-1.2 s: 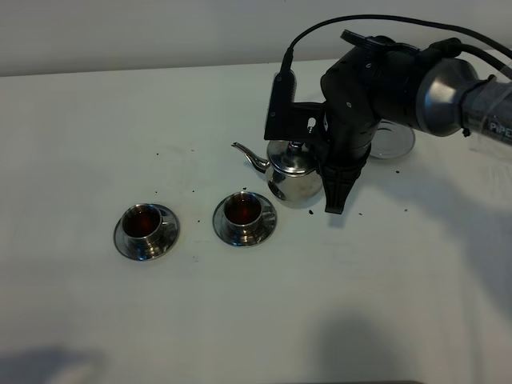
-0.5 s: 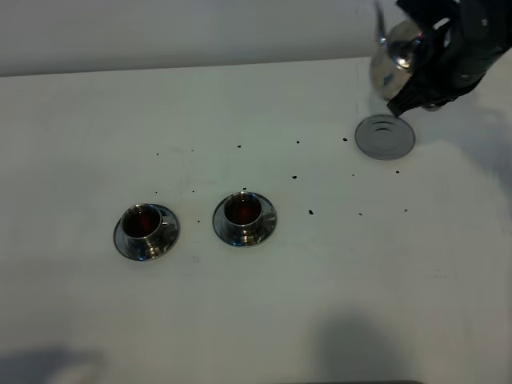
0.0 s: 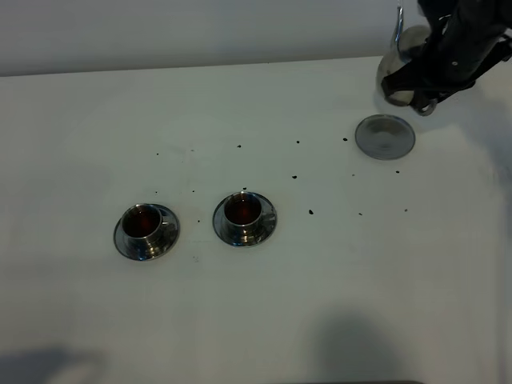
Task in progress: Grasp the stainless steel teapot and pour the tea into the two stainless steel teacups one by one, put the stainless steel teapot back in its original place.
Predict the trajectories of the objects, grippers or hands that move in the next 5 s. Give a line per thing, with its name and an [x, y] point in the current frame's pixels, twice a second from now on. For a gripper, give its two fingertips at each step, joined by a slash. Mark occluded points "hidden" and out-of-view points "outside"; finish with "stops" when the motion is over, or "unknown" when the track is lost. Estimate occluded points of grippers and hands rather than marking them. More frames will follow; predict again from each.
stainless steel teapot: [407, 68] [395, 103] [386, 107] [382, 111] [386, 113] [388, 116] stops
black robot gripper: [417, 105]/[431, 101] [408, 135]/[423, 131] [399, 140]/[414, 135] [394, 143]/[410, 138] [399, 145]/[414, 139] [402, 148]/[417, 142] [400, 149]/[416, 144] [396, 150]/[422, 143] [401, 162]/[431, 163] [413, 181]/[439, 194] [460, 288]/[474, 288]

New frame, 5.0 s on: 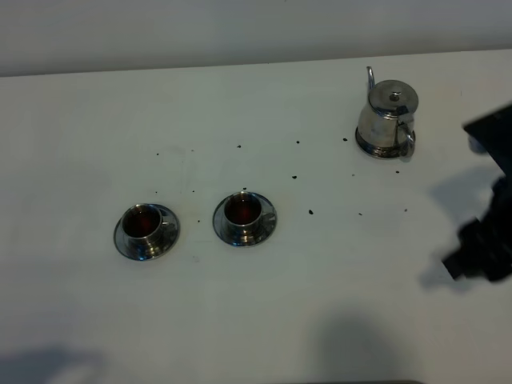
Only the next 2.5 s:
black robot gripper: [453, 275]/[468, 276] [502, 362]/[510, 361] outside outside outside outside

